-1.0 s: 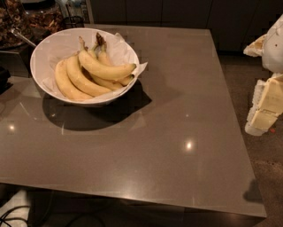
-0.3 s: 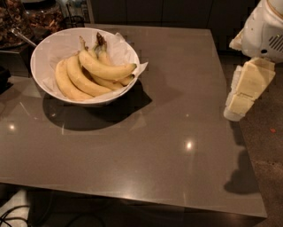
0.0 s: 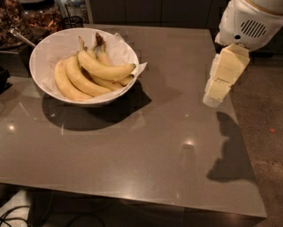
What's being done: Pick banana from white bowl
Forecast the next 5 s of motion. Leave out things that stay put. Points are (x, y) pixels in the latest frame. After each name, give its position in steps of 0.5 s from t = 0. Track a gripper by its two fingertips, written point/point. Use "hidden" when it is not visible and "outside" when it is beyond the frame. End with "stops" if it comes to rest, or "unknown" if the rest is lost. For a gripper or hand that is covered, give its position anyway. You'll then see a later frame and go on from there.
robot gripper: (210, 104)/(217, 41) (196, 98)/(205, 38) (166, 88)/(175, 35) (156, 85)/(165, 33) (139, 79)/(148, 32) (118, 71)/(129, 31) (100, 68)/(115, 33) (96, 69)/(113, 38) (97, 70)/(114, 46) (99, 72)/(115, 52) (97, 77)/(111, 60)

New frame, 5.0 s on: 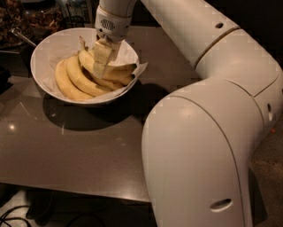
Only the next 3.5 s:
yellow banana: (103, 69) (103, 68) (103, 68) (104, 63) (105, 59) (103, 58) (105, 67) (107, 75)
robot gripper: (97, 77)/(111, 60) (97, 79)/(109, 63) (100, 78)/(107, 65) (102, 75)/(108, 61) (104, 72)/(110, 58) (104, 72)/(110, 57) (105, 81)/(111, 66) (107, 90)/(113, 74)

